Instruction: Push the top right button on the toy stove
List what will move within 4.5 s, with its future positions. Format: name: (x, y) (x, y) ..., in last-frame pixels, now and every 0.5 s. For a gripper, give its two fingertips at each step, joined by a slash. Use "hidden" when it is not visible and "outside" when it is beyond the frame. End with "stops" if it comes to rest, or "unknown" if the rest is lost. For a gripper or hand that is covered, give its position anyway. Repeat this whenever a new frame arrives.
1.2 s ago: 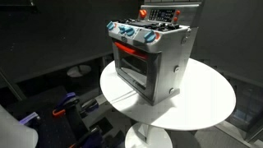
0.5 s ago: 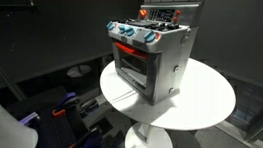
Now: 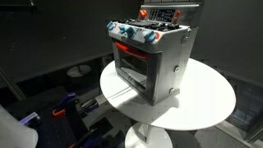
black robot gripper: outside outside outside (174, 10)/(191, 9) (176, 11)/(192, 11) (177, 12)/(193, 12) (176, 10)/(193, 9) (170, 5)/(188, 0) outside outside

